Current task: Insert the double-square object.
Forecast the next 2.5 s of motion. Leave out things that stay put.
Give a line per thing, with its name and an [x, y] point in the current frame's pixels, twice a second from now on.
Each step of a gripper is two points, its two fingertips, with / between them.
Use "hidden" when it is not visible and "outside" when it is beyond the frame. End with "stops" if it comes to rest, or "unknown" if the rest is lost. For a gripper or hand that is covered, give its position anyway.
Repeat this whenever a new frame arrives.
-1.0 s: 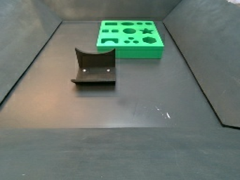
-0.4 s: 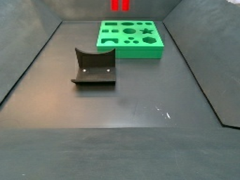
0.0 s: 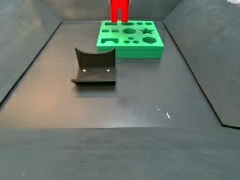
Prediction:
red double-square peg: [120, 6] [120, 16] [118, 17] [113, 15] [108, 17] [106, 20]
robot gripper: [109, 4]/[130, 4] [110, 14]/[130, 14] [108, 15]/[128, 15] [103, 14]/[123, 14] [98, 16]/[119, 16] [96, 19]/[116, 18]

